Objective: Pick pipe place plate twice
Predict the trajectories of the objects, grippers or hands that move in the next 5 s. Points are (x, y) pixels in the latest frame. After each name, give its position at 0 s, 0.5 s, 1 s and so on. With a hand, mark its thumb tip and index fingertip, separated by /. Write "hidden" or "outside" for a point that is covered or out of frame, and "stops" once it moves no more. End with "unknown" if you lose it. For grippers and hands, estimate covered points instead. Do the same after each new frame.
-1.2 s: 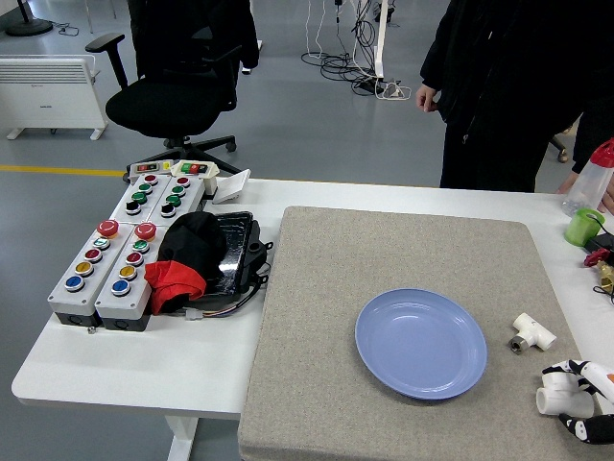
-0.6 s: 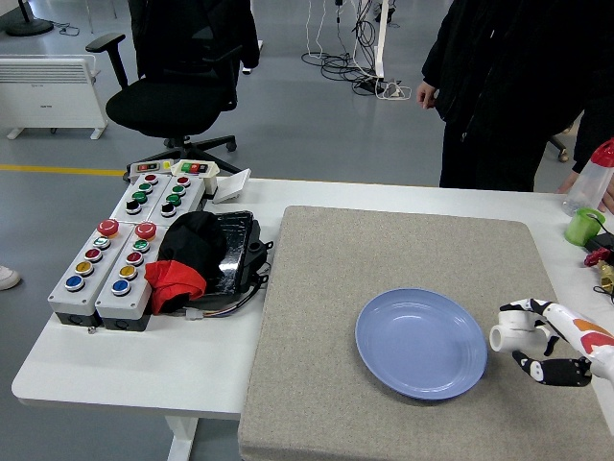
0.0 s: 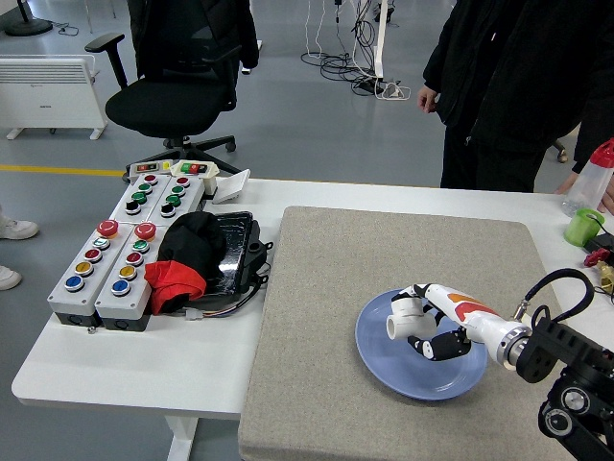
white plastic tee pipe fitting: (411, 320) (394, 333) (389, 335) stops
white tee pipe fitting with metal end: hidden (532, 333) (532, 333) (532, 333) (532, 330) (532, 324) (494, 315) (453, 333) (442, 348) stops
five-fingered robot hand: (410, 339)/(391, 299) (399, 346)/(383, 297) (429, 327)/(427, 258) (511, 336)/(518, 277) (515, 347)/(520, 296) (517, 344)/(516, 300) (481, 338)/(472, 294) (445, 353)/(431, 295) (475, 311)/(480, 248) (537, 221)/(577, 162) outside
human hand on the left: (435, 107)/(427, 112) (436, 107)/(428, 112) (436, 107)/(429, 113) (436, 108)/(429, 114) (436, 109)/(429, 115) (436, 109)/(429, 115) (437, 109)/(429, 115) (437, 109)/(429, 115) (436, 112)/(428, 118) (435, 116)/(426, 122) (408, 120)/(395, 125)

